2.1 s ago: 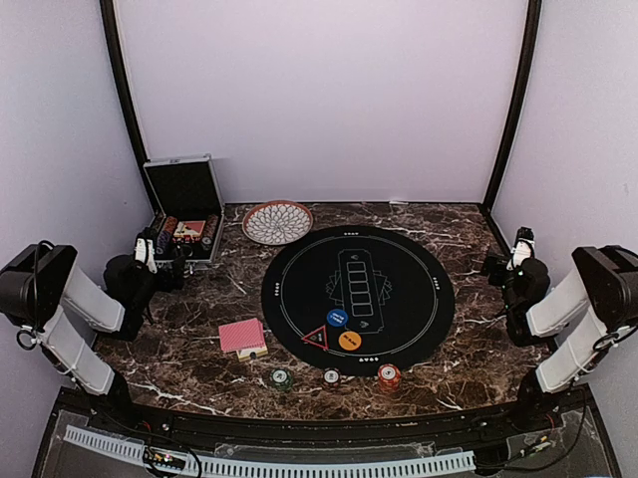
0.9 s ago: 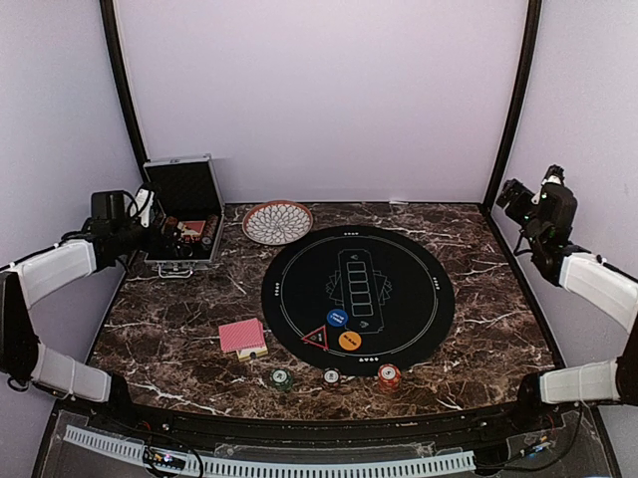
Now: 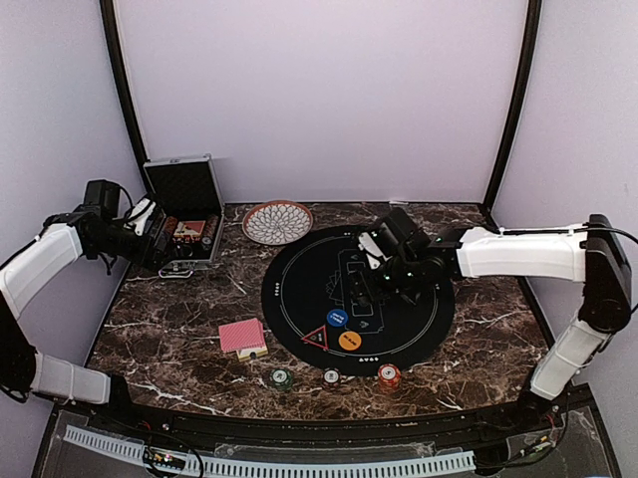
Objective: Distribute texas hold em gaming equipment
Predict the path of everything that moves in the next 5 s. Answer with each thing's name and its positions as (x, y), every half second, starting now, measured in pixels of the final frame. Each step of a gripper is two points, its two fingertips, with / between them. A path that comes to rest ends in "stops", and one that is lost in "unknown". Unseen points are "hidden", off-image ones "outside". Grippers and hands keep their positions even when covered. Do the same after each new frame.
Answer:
red triangular marker: (317, 338) (317, 338) (317, 338) (317, 338) (314, 335) (302, 322) (289, 307) (283, 298) stops
robot's right gripper: (348, 292)/(375, 280) (319, 335)/(340, 317) (313, 348)/(330, 331) (318, 353)/(334, 337) (319, 348)/(330, 338) (307, 330)/(316, 323) (289, 310)/(297, 305) (296, 311)/(318, 298) (327, 326)/(354, 311) (332, 316)/(351, 308) (347, 298)/(364, 293)

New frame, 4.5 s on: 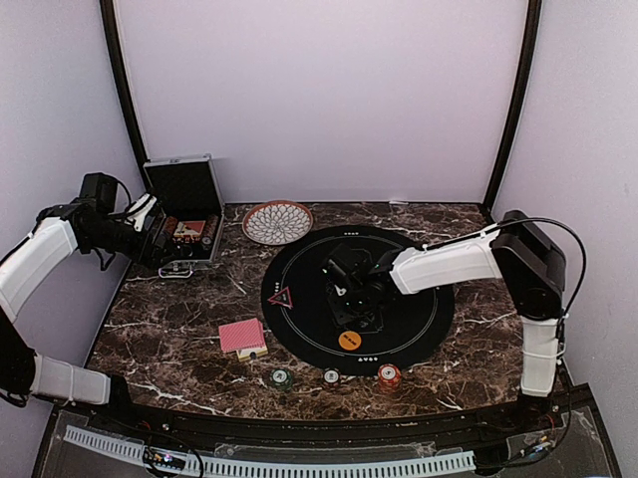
orange big blind button: (350, 341) (350, 341) (350, 341) (350, 341) (350, 341) (350, 341) (350, 341) hidden hidden hidden (383, 331)
robot's right gripper: (333, 314)/(352, 307) (348, 295)/(365, 291) (353, 267)/(369, 263) (348, 256)/(367, 252) (340, 262)/(363, 254) (332, 335)/(352, 319) (333, 342)/(351, 326) (353, 340)/(368, 328) (377, 337)/(394, 325) (366, 274)/(384, 269) (361, 275)/(372, 272)

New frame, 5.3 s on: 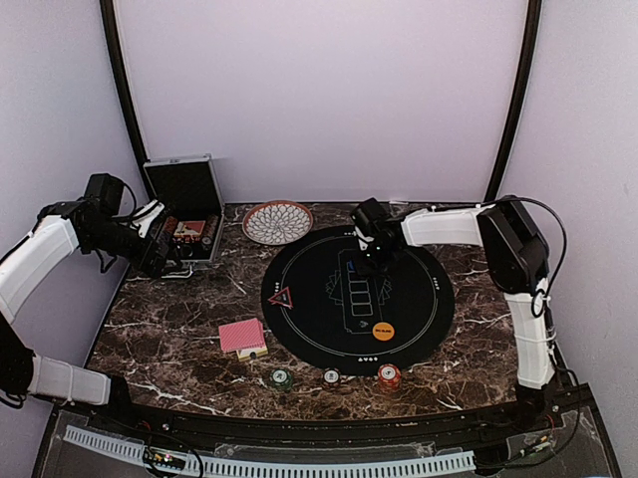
robot's right gripper: (358, 272)/(368, 270) (354, 262)/(364, 261) (349, 259)/(379, 250) (363, 337)/(398, 314) (363, 372)/(395, 346) (370, 384)/(400, 358) (372, 384)/(398, 361) (376, 382)/(398, 363) stops

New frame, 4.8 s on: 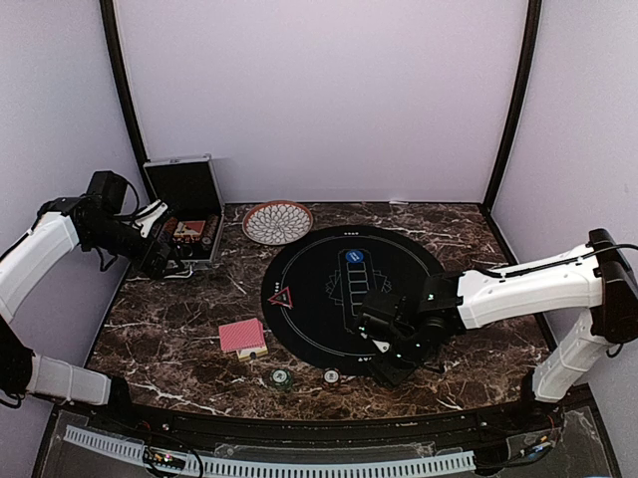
robot's right gripper: (377, 382)/(396, 365) (380, 378)/(395, 366) (382, 378)/(394, 367) (381, 372)/(394, 361) (372, 307)/(386, 300) (370, 262)/(383, 259) (364, 260)/(376, 258) (365, 259)/(378, 257) (364, 258)/(383, 255) (361, 248)/(387, 242) (375, 330)/(405, 312)

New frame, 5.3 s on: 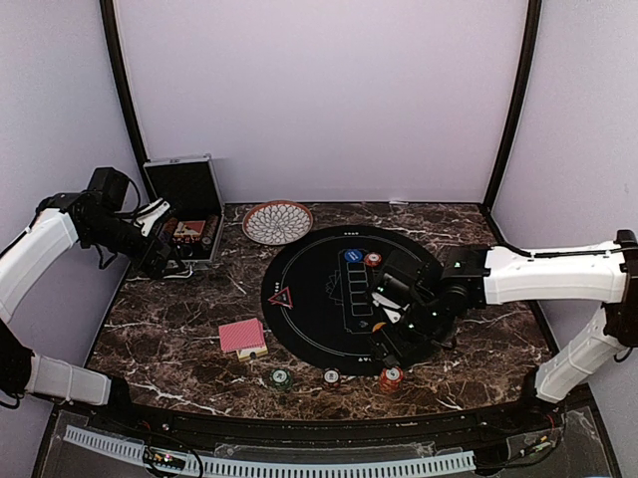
red poker chip: (392, 374) (392, 374) (392, 374) (392, 374) hidden (404, 393) (415, 409) stops
red poker chip: (392, 373) (392, 373) hidden hidden hidden hidden (362, 371) stops
robot's right gripper: (373, 360)/(405, 339) (372, 376)/(399, 357) (375, 378)/(398, 361) (377, 378)/(396, 364) (379, 377)/(394, 366) (374, 371)/(388, 361) (372, 378)/(397, 359) (379, 383)/(400, 365) (382, 380)/(394, 370) (380, 375)/(393, 365) (323, 344)/(336, 334)

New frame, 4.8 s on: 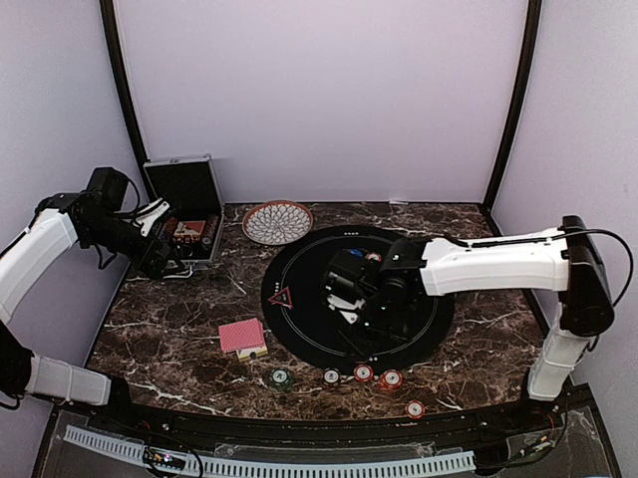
red poker chip: (391, 378) (391, 378) (391, 378) (391, 378) (391, 378) (391, 378) (391, 378) hidden hidden hidden (407, 337)
robot's right gripper: (351, 356)/(363, 346) (283, 325)/(295, 317) (280, 328)/(295, 317) (287, 320)/(308, 306) (367, 350)/(396, 330) (376, 376)/(405, 356) (375, 381)/(400, 363) (377, 385)/(398, 368) (381, 384)/(396, 372) (383, 379)/(396, 369) (391, 343)/(405, 336)

